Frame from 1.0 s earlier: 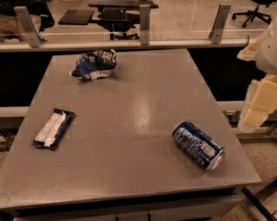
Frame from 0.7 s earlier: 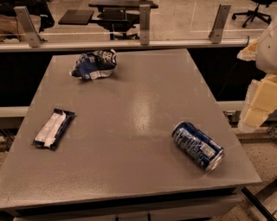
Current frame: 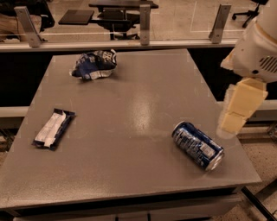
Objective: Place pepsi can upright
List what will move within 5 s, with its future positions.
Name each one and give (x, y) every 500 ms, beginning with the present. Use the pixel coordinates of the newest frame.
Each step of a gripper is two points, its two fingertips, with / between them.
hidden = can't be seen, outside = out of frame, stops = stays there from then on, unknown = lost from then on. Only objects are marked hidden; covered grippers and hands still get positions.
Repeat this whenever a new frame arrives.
blue pepsi can: (198, 145) (198, 145) (198, 145) (198, 145) (198, 146) (197, 147) (195, 144) (184, 128) (174, 112) (163, 102) (152, 95)
robot gripper with yellow fingers: (225, 135)/(223, 66) (204, 144)/(212, 81) (187, 150)/(205, 95) (180, 156)/(202, 103) (174, 162)/(200, 114) (178, 157)/(196, 130) (179, 152)/(192, 133) (171, 135)/(182, 116) (162, 118)/(171, 100) (153, 107)/(159, 88) (143, 101)/(148, 79)

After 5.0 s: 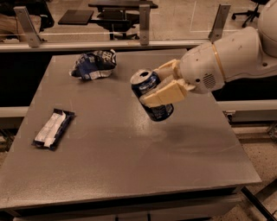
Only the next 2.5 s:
blue pepsi can: (152, 95) (148, 99) (147, 104) (146, 107) (145, 111) (145, 114)
robot gripper with yellow fingers: (143, 101)/(148, 79) (141, 105)/(146, 83) (142, 110)/(147, 88) (141, 113)/(147, 91) (141, 119)/(145, 95) (141, 123)/(145, 98)

